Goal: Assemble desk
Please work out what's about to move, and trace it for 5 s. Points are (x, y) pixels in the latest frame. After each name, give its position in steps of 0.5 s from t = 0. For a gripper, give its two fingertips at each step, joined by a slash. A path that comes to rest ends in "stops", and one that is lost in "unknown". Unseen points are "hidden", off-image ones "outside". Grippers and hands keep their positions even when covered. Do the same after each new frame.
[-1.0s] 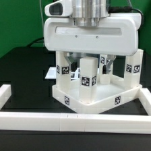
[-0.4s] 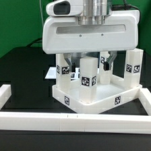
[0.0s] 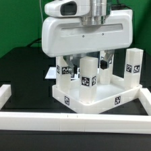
gripper: (76, 73)/(102, 69) (77, 74)/(96, 68) (79, 73)/(91, 69) (80, 73)/(89, 70) (79, 72)/(91, 71) (81, 71)/(94, 72) (82, 70)/(97, 72) (77, 71)/(104, 72) (78, 72)/(106, 69) (79, 74)/(102, 68) (81, 73)/(96, 66)

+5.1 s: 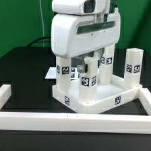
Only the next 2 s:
white square desk leg: (88, 80) (86, 80) (84, 79) (83, 78) (82, 77)
gripper: (83, 72)/(94, 67) (83, 71)/(91, 68) (78, 69)/(90, 68) (76, 68)/(90, 68) (71, 59)/(99, 58)

